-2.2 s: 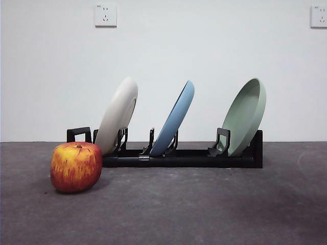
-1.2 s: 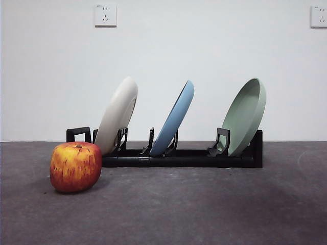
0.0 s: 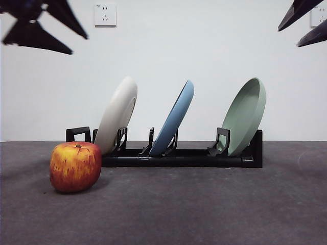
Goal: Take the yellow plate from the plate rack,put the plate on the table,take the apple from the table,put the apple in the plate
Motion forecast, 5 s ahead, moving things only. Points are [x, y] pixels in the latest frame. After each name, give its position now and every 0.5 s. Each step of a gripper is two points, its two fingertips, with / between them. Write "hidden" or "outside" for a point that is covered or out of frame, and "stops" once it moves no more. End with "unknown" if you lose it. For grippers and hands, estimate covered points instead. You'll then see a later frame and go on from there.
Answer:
pale cream plate: [117, 116] [117, 116] [117, 116] [120, 107] [135, 55] [180, 61] [197, 133] [188, 186] stops
left gripper: [87, 38]/[72, 53] [123, 58]/[109, 70] [135, 82]/[120, 91] [138, 73]/[134, 73] [162, 22]/[159, 21] [221, 33]/[218, 31] [242, 125]/[239, 121] [230, 210]/[228, 205] [221, 128]/[209, 125] [210, 26]/[187, 28] outside
right gripper: [278, 30]/[297, 46] [279, 31]/[297, 46] [279, 31]/[297, 47] [280, 35]/[299, 50] [279, 35]/[299, 50] outside outside outside outside outside [181, 0]/[214, 9]

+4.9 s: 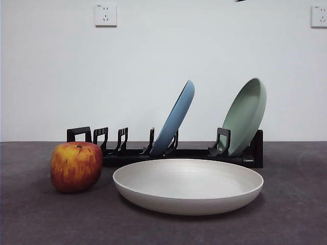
red and yellow apple: [76, 167] [76, 167] [76, 167] [76, 167] [76, 167] [146, 55] [193, 91] [194, 157] [192, 169] stops
right gripper: [204, 0]/[235, 2] [122, 0]/[162, 26] [49, 79]/[104, 95] [39, 163]/[97, 158] [44, 175]/[95, 166] [118, 57]/[162, 62] [166, 96]/[211, 95] [166, 163]/[212, 157] [164, 176]/[210, 168] [160, 169]/[207, 161] [157, 125]/[202, 125]

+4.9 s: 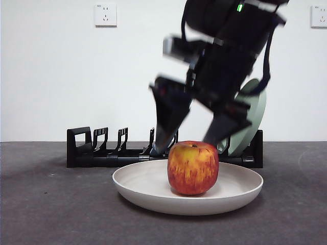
left gripper: outside outside outside outside [80, 44]/[77, 48] [86, 56]/[83, 60] [53, 14]/[50, 19] outside outside outside outside
right gripper: [155, 153]/[201, 147] [162, 57]/[204, 72] outside outside [277, 51]/[281, 55] [268, 86]/[271, 91] [268, 86]/[271, 91] [270, 88]/[273, 93] [269, 88]/[273, 93] [269, 88]/[273, 93] [273, 89]/[277, 94]

